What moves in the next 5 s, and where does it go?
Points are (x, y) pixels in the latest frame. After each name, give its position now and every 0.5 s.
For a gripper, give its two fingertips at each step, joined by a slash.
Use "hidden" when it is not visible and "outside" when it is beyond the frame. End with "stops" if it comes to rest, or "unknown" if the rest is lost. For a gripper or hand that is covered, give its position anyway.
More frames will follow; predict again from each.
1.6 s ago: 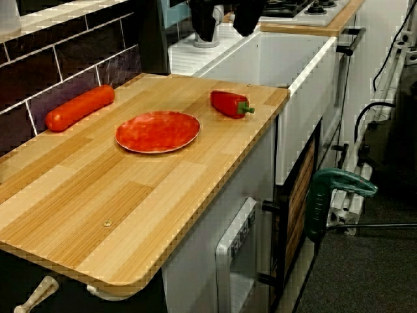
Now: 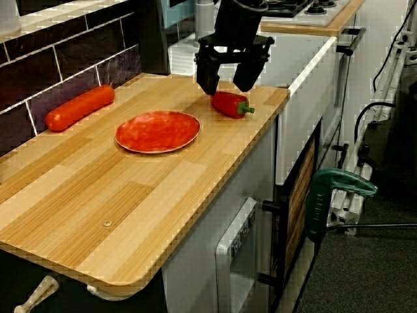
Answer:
red chili pepper: (231, 104) (228, 105) (227, 106) (227, 106) (228, 109) (229, 111) (231, 113) (233, 115) (235, 116) (235, 112) (237, 106)
black robot gripper: (210, 95)/(244, 91) (204, 102)/(237, 97) (203, 105)/(235, 99) (204, 107)/(235, 101) (212, 109)/(235, 103) (213, 104)/(236, 99) (211, 96)/(237, 90) (208, 87)/(238, 80) (209, 94)/(241, 86) (214, 107)/(243, 99) (220, 109)/(243, 102)

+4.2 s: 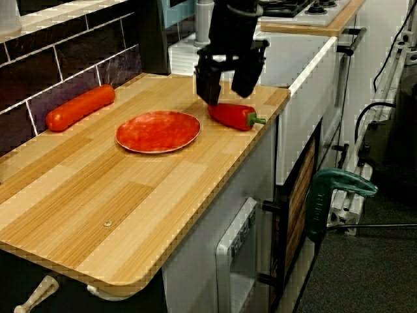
red chili pepper: (235, 116) (236, 110) (237, 104) (218, 77) (185, 63) (150, 88) (115, 113) (106, 116) (129, 105) (152, 98) (156, 112)
black robot gripper: (211, 105)/(242, 97) (217, 108)/(243, 100) (222, 110)/(243, 103) (204, 89)/(225, 81) (168, 76)/(193, 67) (129, 101)/(160, 92) (90, 127)/(127, 117) (82, 129)/(118, 120) (108, 115)/(140, 107) (131, 106)/(163, 100) (133, 120)/(169, 112)

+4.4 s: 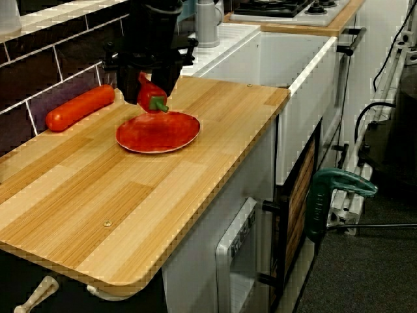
red chili pepper: (151, 95) (155, 109) (159, 123) (162, 129) (164, 130) (166, 127) (163, 108) (156, 91) (142, 87) (148, 92) (150, 108)
black robot gripper: (131, 104)/(162, 97) (133, 117)/(168, 110) (135, 130)/(174, 122) (139, 137)/(177, 129) (144, 140)/(178, 132) (147, 139)/(178, 131) (144, 120)/(176, 113) (137, 103)/(170, 98) (126, 95)/(158, 99) (133, 98)/(163, 107) (133, 114)/(162, 123)

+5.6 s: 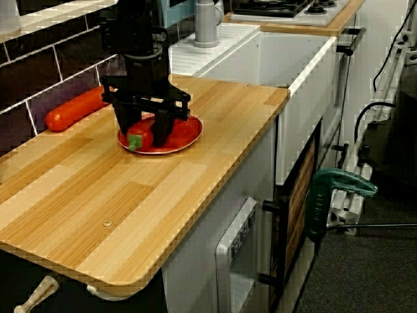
red chili pepper: (150, 131) (153, 131) (156, 131) (158, 131) (158, 131) (158, 131) (158, 131) (158, 131) (157, 132) (147, 133) (138, 134)
round red plate: (160, 133) (160, 133) (160, 133) (160, 133) (160, 133) (160, 133) (160, 133) (160, 133) (160, 133) (156, 136) (150, 138)
black robot gripper: (130, 136)/(159, 146) (132, 127)/(170, 129) (133, 118)/(180, 112) (143, 110)/(180, 100) (158, 102)/(174, 91) (169, 95)/(166, 85) (166, 93)/(154, 83) (167, 112)/(154, 104) (166, 122)/(153, 113) (161, 135)/(148, 125) (158, 138)/(148, 128)

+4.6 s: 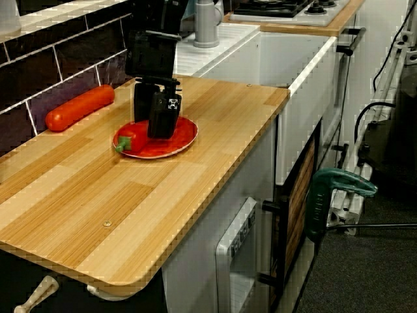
red chili pepper: (143, 134) (136, 135) (134, 127) (137, 108) (140, 88) (149, 37) (171, 15) (184, 19) (191, 46) (198, 74) (202, 92)
round red plate: (155, 137) (149, 139) (146, 140) (147, 141) stops
black robot gripper: (160, 138)/(146, 127) (157, 138)/(148, 128) (157, 131)/(151, 122) (160, 113)/(155, 104) (162, 95)/(158, 87) (167, 51)/(171, 44) (185, 31)/(200, 27) (192, 37)/(213, 35) (197, 63)/(218, 62) (202, 90)/(223, 89) (201, 105)/(225, 104)

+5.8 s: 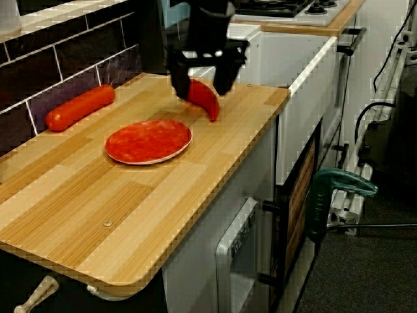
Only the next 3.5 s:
black robot gripper: (184, 99)/(221, 95) (163, 96)/(204, 92) (141, 92)/(186, 88) (150, 104)/(195, 101) (159, 116)/(203, 113) (162, 119)/(206, 115) (162, 114)/(204, 110) (161, 110)/(203, 106)

